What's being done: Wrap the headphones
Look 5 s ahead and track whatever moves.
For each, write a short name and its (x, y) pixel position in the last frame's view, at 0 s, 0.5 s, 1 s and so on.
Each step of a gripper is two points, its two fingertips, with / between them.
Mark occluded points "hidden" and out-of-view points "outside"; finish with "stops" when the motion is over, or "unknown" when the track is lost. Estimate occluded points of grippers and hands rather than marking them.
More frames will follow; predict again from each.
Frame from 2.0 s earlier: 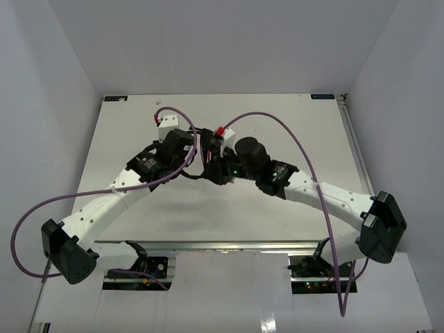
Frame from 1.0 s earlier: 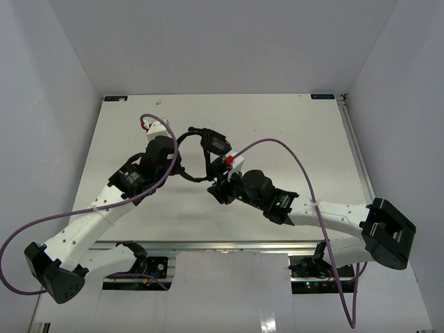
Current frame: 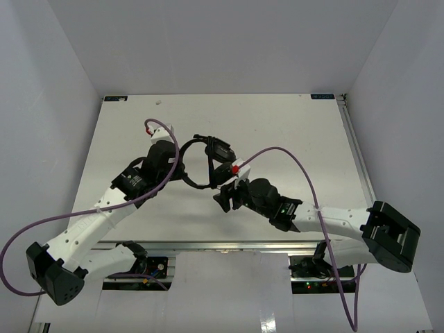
black wired headphones: (209, 161) (209, 157) (193, 146) (170, 135) (151, 127) (158, 142) (173, 149) (183, 155) (184, 153) (183, 141) (191, 133)
robot's left gripper: (182, 165)/(183, 165) (183, 163)/(183, 163) (168, 156)/(168, 156) (144, 148)/(144, 148) (125, 138)/(125, 138) (137, 156)/(138, 156) (150, 161)/(150, 161) (160, 166)/(160, 166) (160, 164)/(160, 164) (158, 149)/(158, 149) (169, 142)/(169, 142)
robot's right gripper: (214, 196)/(225, 187) (220, 202)/(234, 190) (230, 199)/(241, 191) (226, 191)/(233, 186) (224, 184)/(229, 180) (226, 182)/(231, 178) (222, 180)/(227, 176) (216, 172)/(219, 170) (217, 149)/(222, 147) (222, 170)/(227, 163) (221, 175)/(224, 166)

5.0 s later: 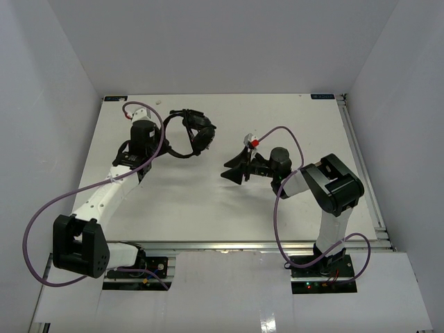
black wired headphones: (190, 133) (200, 141) (201, 143) (203, 147) (205, 147) (205, 145) (204, 142) (207, 140) (216, 143) (218, 151) (218, 154)
robot's left gripper: (167, 142)/(167, 141) (180, 147)/(181, 147) (180, 150)/(180, 150) (183, 152)/(183, 152) (185, 152)/(185, 152) (185, 150)/(185, 150) (184, 149)/(184, 149) (188, 145)/(188, 145) (199, 143)/(199, 143) (210, 142)/(210, 142) (214, 138)/(214, 138)
robot's right gripper: (221, 174)/(224, 165) (224, 181)/(229, 171) (223, 169)/(228, 153) (218, 169)/(222, 152) (218, 168)/(220, 160) (219, 168)/(219, 167) (216, 170)/(216, 170) (212, 170)/(212, 170) (221, 160)/(221, 160) (226, 165)/(226, 165) (225, 166)/(225, 166)

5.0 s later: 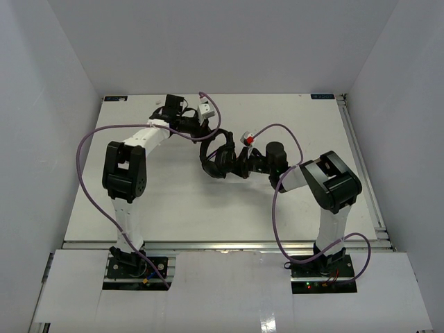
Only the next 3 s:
black wired headphones: (218, 154) (218, 160) (207, 169) (207, 169) (205, 143) (202, 136) (201, 135)
robot's left gripper: (214, 138)/(214, 138) (214, 143)/(214, 143) (207, 144)/(211, 158) (204, 139)/(211, 155) (192, 118)/(207, 125) (189, 113)/(205, 116) (177, 110)/(197, 108)
robot's right gripper: (225, 167)/(225, 167) (225, 174)/(225, 174) (228, 166)/(228, 166) (230, 165)/(231, 165) (234, 158)/(248, 156) (248, 143)/(266, 140) (251, 146)/(270, 146)

